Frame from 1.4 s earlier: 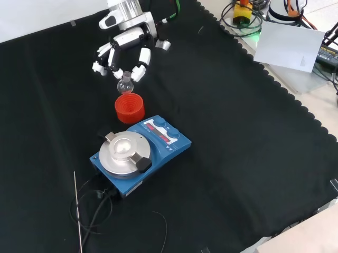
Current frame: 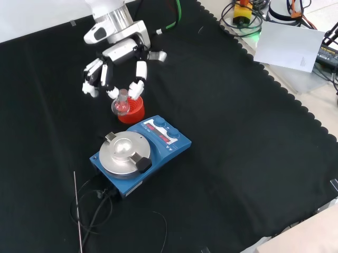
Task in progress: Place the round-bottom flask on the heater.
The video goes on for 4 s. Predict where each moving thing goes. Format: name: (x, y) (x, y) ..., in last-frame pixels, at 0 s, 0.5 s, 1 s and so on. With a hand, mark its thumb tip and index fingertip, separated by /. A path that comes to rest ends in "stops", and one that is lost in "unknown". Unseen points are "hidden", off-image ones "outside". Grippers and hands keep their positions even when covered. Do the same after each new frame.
clear glass round-bottom flask: (121, 104) (122, 117) (123, 130) (120, 134) (120, 135) (121, 138) (122, 140) (123, 143) (122, 143)
white five-fingered robot hand: (132, 96)/(116, 95) (133, 109)/(117, 109) (134, 121)/(118, 123) (130, 124)/(114, 126) (130, 126)/(114, 128) (131, 128)/(115, 130) (131, 131)/(116, 133) (132, 133)/(116, 136) (129, 130)/(109, 138)

